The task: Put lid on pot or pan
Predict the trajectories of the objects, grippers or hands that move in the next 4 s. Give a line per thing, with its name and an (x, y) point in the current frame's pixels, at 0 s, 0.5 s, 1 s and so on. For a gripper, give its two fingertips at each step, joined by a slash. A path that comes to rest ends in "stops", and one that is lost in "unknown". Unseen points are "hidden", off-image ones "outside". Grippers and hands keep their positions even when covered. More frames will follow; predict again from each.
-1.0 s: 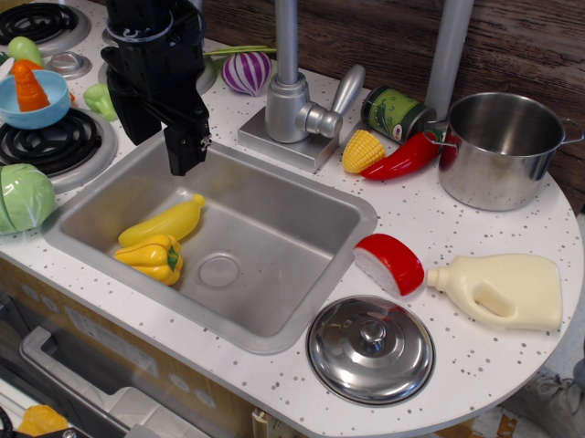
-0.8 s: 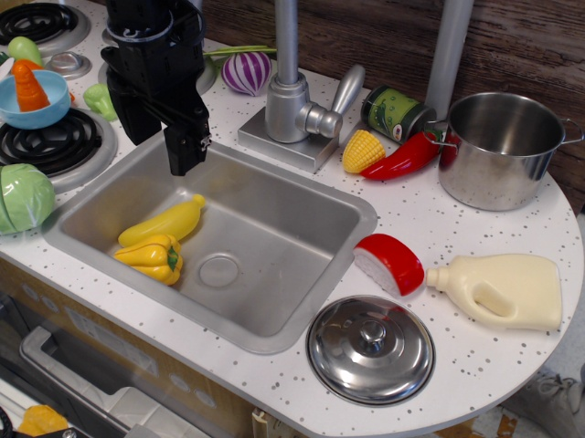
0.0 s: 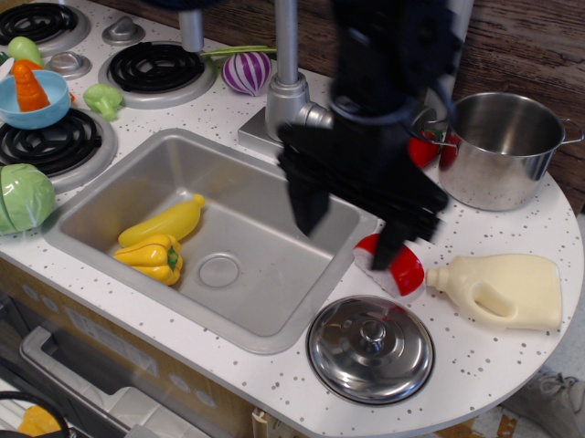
steel pot lid: (370, 349) (370, 349) (370, 349) (370, 349) (373, 339) (376, 326) (403, 281) (467, 188) (530, 94)
black robot gripper: (307, 234)/(378, 269) (371, 310)/(438, 348) (367, 329)/(431, 364) (345, 322)/(410, 356) (348, 315)/(401, 342) (357, 308)/(395, 328) (389, 265)/(417, 281) (457, 169)/(482, 185) (526, 73)/(548, 89)

